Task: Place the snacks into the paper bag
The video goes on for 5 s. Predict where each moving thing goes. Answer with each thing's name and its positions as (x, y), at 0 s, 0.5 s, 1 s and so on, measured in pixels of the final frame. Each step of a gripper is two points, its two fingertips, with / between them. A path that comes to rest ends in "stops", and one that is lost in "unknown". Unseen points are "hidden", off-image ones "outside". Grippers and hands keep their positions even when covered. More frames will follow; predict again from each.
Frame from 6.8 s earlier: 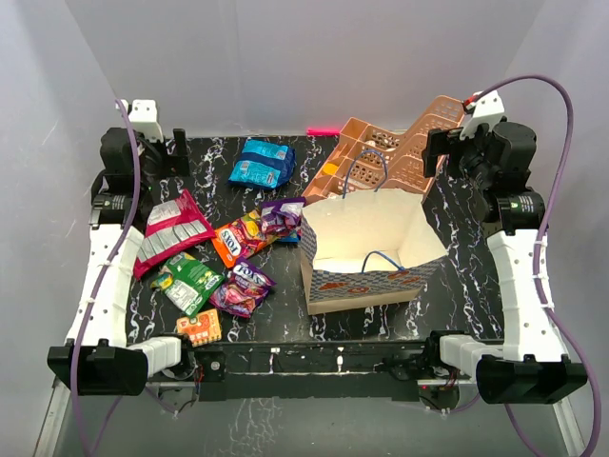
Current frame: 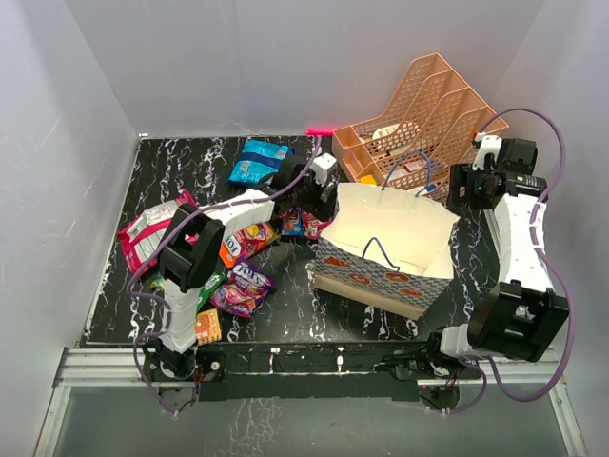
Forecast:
checkered paper bag with blue handles: (384, 249) (384, 249) (384, 249) (386, 249) (399, 234) (410, 222) stops
robot's left gripper: (316, 197)/(337, 213) (292, 173)/(315, 193) (244, 167)/(273, 185) (228, 172)/(258, 188) (214, 175)/(245, 190) (205, 175)/(237, 189) (199, 177)/(232, 190) (194, 191)/(225, 198) (206, 191)/(234, 192) (223, 187)/(246, 186) (230, 181)/(250, 179)
robot's right gripper: (448, 201)/(474, 201) (460, 169)/(492, 160) (436, 212)/(463, 196) (421, 203)/(431, 195) (437, 182)/(438, 181) (429, 164)/(430, 163) (430, 174)/(433, 170) (425, 179)/(449, 161) (429, 173)/(464, 159) stops

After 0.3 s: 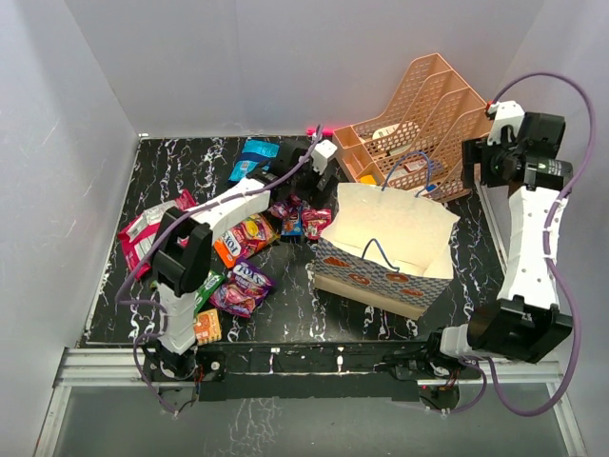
checkered paper bag with blue handles: (384, 249) (384, 249) (385, 249) (391, 244) (408, 223) stops
robot's left gripper: (307, 182)/(329, 201) (260, 164)/(287, 183) (236, 172)/(265, 189) (219, 175)/(250, 190) (208, 176)/(240, 190) (202, 177)/(234, 189) (193, 185)/(225, 195) (201, 195)/(230, 199) (217, 187)/(242, 186) (227, 183)/(249, 182) (238, 180)/(250, 177)
robot's right gripper: (462, 176)/(493, 172) (447, 194)/(478, 179) (423, 210)/(444, 195) (434, 195)/(436, 193) (433, 169)/(434, 168) (426, 167)/(427, 165) (428, 179)/(443, 166) (427, 175)/(459, 158) (430, 173)/(467, 161) (427, 173)/(463, 163) (424, 180)/(458, 171)

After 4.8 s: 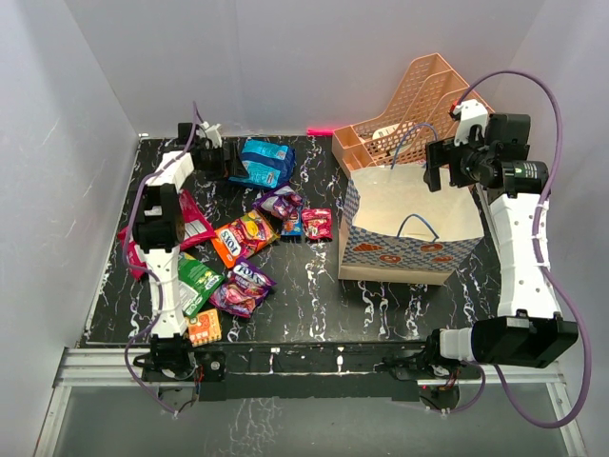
blue snack bag: (263, 164) (263, 163) (258, 166) (247, 159) (261, 157) (278, 150) (280, 152) (281, 161) (288, 179) (317, 143) (380, 136)
robot's left gripper: (233, 180)/(250, 177) (246, 179)/(249, 178) (241, 174)/(241, 174) (228, 148)/(229, 148) (253, 149)/(254, 149) (268, 142)/(269, 142) (275, 145)/(275, 145) (274, 155)/(274, 155) (258, 147)/(271, 147) (224, 132)/(245, 142) (224, 142)/(246, 152)
robot's right gripper: (425, 177)/(460, 168) (425, 180)/(459, 171) (429, 163)/(465, 151) (412, 130)/(446, 112) (315, 148)/(336, 118) (292, 188)/(308, 156) (297, 180)/(316, 149) (300, 179)/(305, 168) (308, 184)/(310, 179) (341, 152)/(343, 148) (403, 145)/(408, 141)

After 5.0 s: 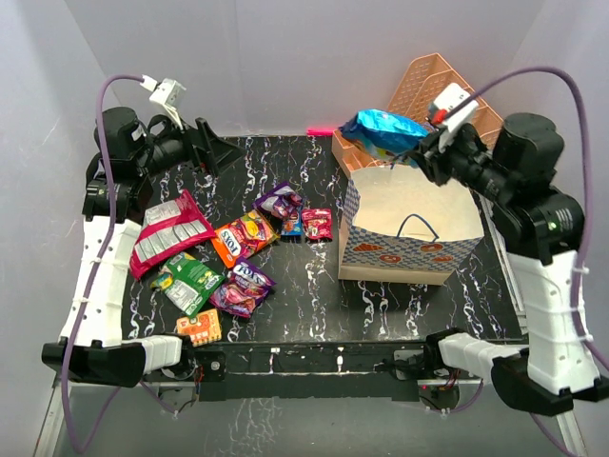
blue snack bag: (384, 136) (409, 188) (402, 198) (407, 206) (406, 217) (400, 226) (400, 232) (405, 234) (413, 232) (425, 224) (425, 226)
robot's left gripper: (224, 143)/(246, 152) (223, 145)/(246, 154) (223, 147)/(245, 155) (224, 149)/(245, 156) (224, 150)/(245, 157) (224, 150)/(245, 156) (224, 150)/(245, 156) (224, 149)/(244, 156) (223, 149)/(244, 155) (221, 155)/(243, 162) (196, 172)/(226, 178)
robot's right gripper: (407, 147)/(412, 143) (433, 195)/(438, 191) (425, 203)/(429, 200) (424, 210)/(427, 206) (420, 225)/(423, 222) (415, 236)/(417, 233) (414, 244)/(416, 241) (419, 246)/(421, 243) (417, 233)/(430, 221) (421, 205)/(444, 184) (411, 186)/(434, 163)

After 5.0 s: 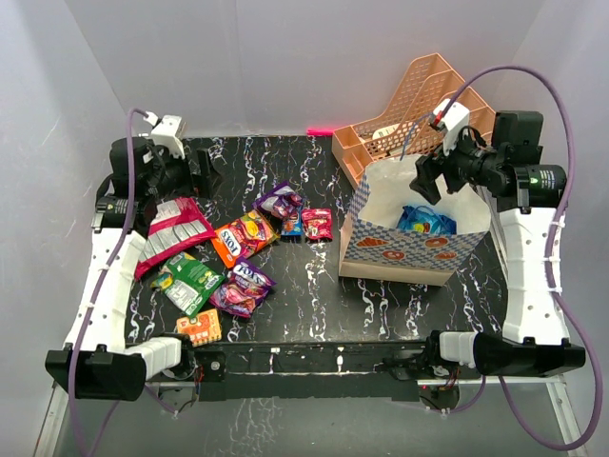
large pink and silver snack bag: (167, 232) (167, 232) (167, 232) (167, 232) (167, 231) (170, 225) (178, 206) (196, 194) (259, 233) (273, 250) (281, 262)
robot's left gripper: (194, 174)/(224, 179) (153, 213)/(185, 212) (115, 259)/(143, 247) (127, 272)/(150, 261) (138, 263)/(148, 258) (147, 254)/(147, 254) (156, 208)/(156, 208) (183, 175)/(183, 175) (255, 210)/(255, 210) (273, 238)/(273, 238) (274, 244)/(274, 244)
robot's right gripper: (411, 184)/(434, 161) (378, 172)/(398, 146) (344, 190)/(359, 160) (328, 196)/(342, 164) (328, 199)/(343, 168) (329, 199)/(345, 168) (328, 198)/(343, 167) (319, 200)/(333, 168) (309, 197)/(321, 163) (301, 214)/(307, 184) (296, 224)/(294, 197)

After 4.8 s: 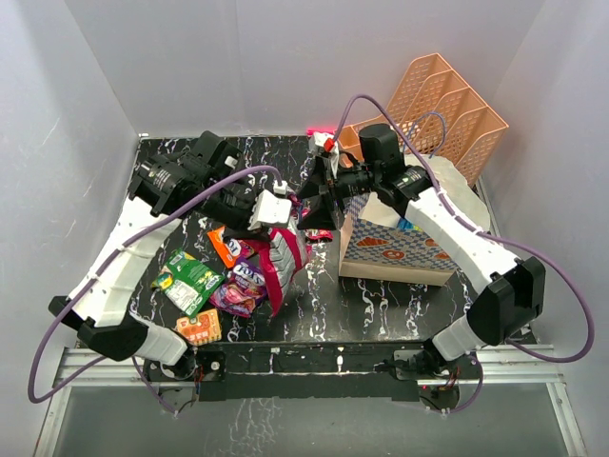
large pink and silver snack bag: (280, 260) (282, 264) (285, 268) (285, 269) (281, 244) (294, 215) (294, 175) (326, 133) (392, 108) (426, 151) (404, 174)
robot's left gripper: (272, 243)/(272, 243) (276, 247)/(276, 247) (278, 249)/(278, 249) (279, 252)/(279, 252) (272, 250)/(272, 254) (256, 232)/(255, 254) (218, 192)/(234, 230) (199, 189)/(222, 222) (204, 191)/(226, 223) (209, 192)/(231, 223) (213, 196)/(233, 227)
robot's right gripper: (297, 225)/(296, 197) (291, 225)/(288, 201) (281, 227)/(279, 209) (275, 226)/(273, 220) (280, 208)/(280, 208) (289, 182)/(289, 181) (305, 142)/(306, 142) (344, 84)/(345, 83) (425, 60)/(426, 59) (444, 102)/(446, 101) (424, 147)/(425, 147)

